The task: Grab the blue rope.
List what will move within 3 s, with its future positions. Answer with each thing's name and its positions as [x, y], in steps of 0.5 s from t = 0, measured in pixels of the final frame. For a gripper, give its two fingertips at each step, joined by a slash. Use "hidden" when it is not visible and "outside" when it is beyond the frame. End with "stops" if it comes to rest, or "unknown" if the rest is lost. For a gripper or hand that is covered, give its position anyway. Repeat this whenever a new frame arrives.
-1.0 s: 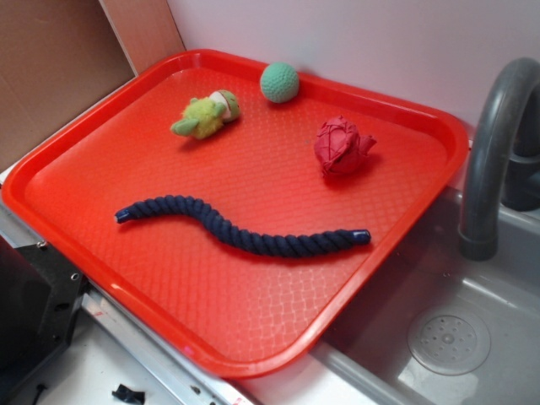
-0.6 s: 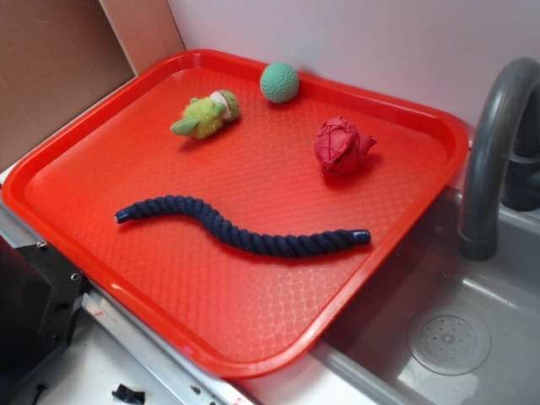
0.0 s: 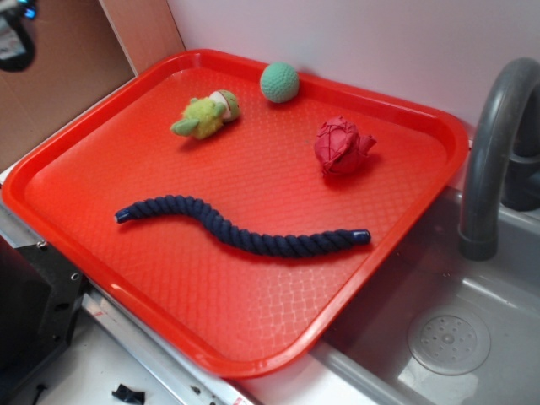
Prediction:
dark blue twisted rope: [239, 238] [239, 238] [239, 238] [237, 234] [227, 213] [217, 193] [208, 172]
black robot gripper: [19, 68]/[40, 3] [117, 146]/[170, 76] [169, 208]/[232, 135] [191, 250]/[252, 184] [193, 233]/[239, 179] [195, 215]/[226, 173] [197, 197]/[213, 167]

